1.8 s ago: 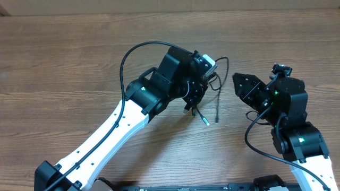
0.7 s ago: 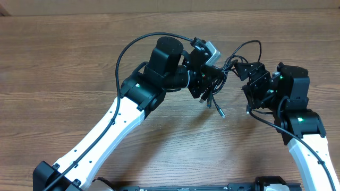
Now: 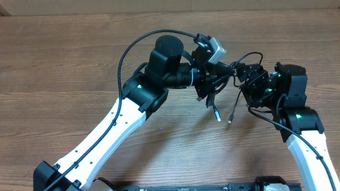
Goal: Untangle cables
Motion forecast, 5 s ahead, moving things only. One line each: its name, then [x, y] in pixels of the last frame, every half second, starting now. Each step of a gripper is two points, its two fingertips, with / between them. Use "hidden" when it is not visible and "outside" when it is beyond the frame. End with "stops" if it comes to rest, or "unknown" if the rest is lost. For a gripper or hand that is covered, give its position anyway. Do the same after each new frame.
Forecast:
tangled black cables: [227, 81] [226, 87] [224, 85] [227, 81] [225, 76] [218, 72] [188, 70] [170, 67] stops
robot's left gripper: [234, 73]/[234, 73] [232, 74]/[232, 74] [209, 72]/[209, 73] [195, 74]/[195, 74] [187, 75]/[187, 75] [179, 69]/[179, 69] [170, 54]/[170, 54] [168, 54]/[169, 54] [145, 54]/[167, 58] [134, 50]/[154, 53] [141, 58]/[159, 63]
robot's right gripper: [235, 70]/[240, 84] [236, 79]/[236, 79] [240, 77]/[240, 77] [252, 75]/[252, 75] [247, 69]/[247, 69] [241, 69]/[241, 69] [234, 74]/[234, 74] [228, 80]/[229, 83] [224, 78]/[230, 87] [223, 80]/[231, 88] [223, 81]/[231, 89]

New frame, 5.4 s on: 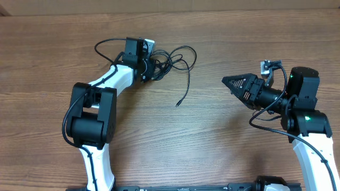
tangled black cables: [169, 66] [172, 70] [169, 34] [190, 50] [211, 66] [226, 79] [221, 80] [221, 82] [224, 84] [226, 85] [227, 86]
robot's left gripper: [150, 63]/[153, 64] [156, 63]/[156, 63] [154, 29]/[155, 29] [179, 40]/[179, 40] [212, 63]/[212, 63] [212, 69]/[212, 69] [207, 76]/[207, 76] [205, 73]/[205, 73] [212, 77]/[212, 77] [214, 76]/[214, 76] [219, 78]/[219, 78]
robot's right gripper: [223, 81]/[231, 89] [224, 85]/[232, 94] [225, 87]/[233, 93] [230, 90]/[238, 93] [232, 86]/[237, 91] [236, 82]/[242, 88] [238, 80]/[244, 86] [237, 80]/[243, 86] [239, 82]/[242, 86] stops

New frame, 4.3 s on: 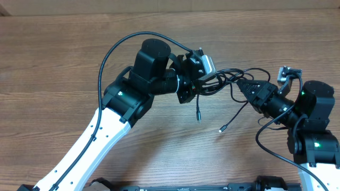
tangled black cables: [226, 85] [227, 86] [228, 87] [225, 86] [220, 84] [212, 84] [202, 82] [196, 76] [203, 67] [208, 65] [212, 65]
robot's left gripper: [214, 76]/[214, 76] [218, 75]/[218, 75] [221, 82]/[221, 82] [222, 82]/[222, 82] [206, 62]/[206, 62] [191, 53]/[192, 54] [185, 52]/[186, 52] [175, 43]/[175, 43] [179, 43]/[179, 43] [185, 46]/[185, 46] [200, 55]/[201, 55]
robot's right gripper: [238, 83]/[241, 86] [238, 86]/[240, 89] [238, 82]/[241, 86] [237, 85]/[238, 85] [227, 89]/[227, 89] [224, 100]/[224, 100] [224, 107]/[224, 107] [224, 108]/[224, 108] [224, 110]/[223, 101] [226, 90]/[233, 93] [231, 83]/[239, 92]

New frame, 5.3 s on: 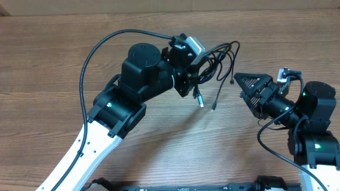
tangled black cables: [215, 65] [229, 70] [234, 70] [237, 70] [240, 71] [243, 71] [240, 69] [230, 58] [211, 50] [199, 44] [187, 49]
robot's left gripper: [207, 59]/[207, 59] [217, 61]/[217, 62] [224, 63]/[224, 63] [229, 70]/[229, 71] [229, 70]/[229, 70] [233, 62]/[233, 62] [231, 61]/[231, 61] [203, 41]/[203, 41] [166, 37]/[166, 37] [142, 35]/[142, 35] [161, 38]/[161, 38]
robot's right gripper: [235, 76]/[241, 92] [241, 69]/[236, 93] [240, 72]/[234, 92] [237, 81]/[236, 84] [238, 74]/[232, 92] [241, 64]/[231, 84] [235, 72]/[235, 72] [236, 67]/[236, 67] [235, 68]/[235, 68] [234, 70]/[234, 70] [237, 63]/[228, 78]

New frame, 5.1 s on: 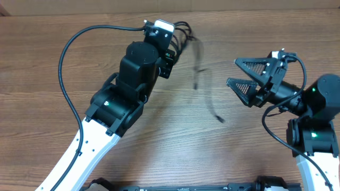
tangled black cables: [185, 50] [194, 52] [203, 54] [210, 61] [215, 74] [218, 82] [219, 82] [220, 82] [220, 81] [222, 79] [217, 74]
robot's left gripper: [164, 39]/[164, 39] [183, 41]/[183, 41] [193, 37]/[193, 37] [202, 50]/[202, 50] [205, 60]/[205, 60] [215, 68]/[215, 69] [215, 70]/[215, 70] [216, 69]/[216, 69] [216, 68]/[216, 69] [220, 65]/[220, 65] [219, 64]/[219, 64]
robot's right gripper: [234, 64]/[228, 80] [232, 70]/[234, 86] [230, 72]/[237, 81] [229, 77]/[235, 76] [230, 80]/[234, 72] [230, 80]/[232, 74] [231, 78]/[232, 74] [231, 76]/[231, 76] [231, 77]/[231, 77] [232, 79]/[232, 79] [236, 78]/[237, 78]

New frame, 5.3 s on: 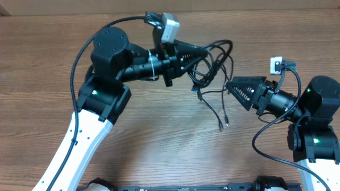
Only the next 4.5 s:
tangled black cables: [210, 69] [212, 77] [218, 82] [220, 84] [225, 88] [227, 89] [226, 88] [229, 91] [231, 98] [231, 105]
robot's left gripper: [207, 53]/[207, 53] [208, 60]/[208, 60] [218, 69]/[218, 69] [218, 69]/[218, 69] [221, 71]/[221, 71] [227, 73]/[227, 73] [226, 70]/[226, 70] [221, 65]/[222, 66] [209, 77]/[212, 83] [204, 91]/[208, 100]
robot's right gripper: [227, 84]/[233, 79] [226, 84]/[237, 67] [230, 78]/[238, 67] [232, 74]/[234, 72] [230, 79]/[236, 68] [233, 74]/[233, 74] [233, 77]/[233, 77] [236, 79]/[236, 79] [234, 88]/[234, 88] [231, 90]/[231, 90]

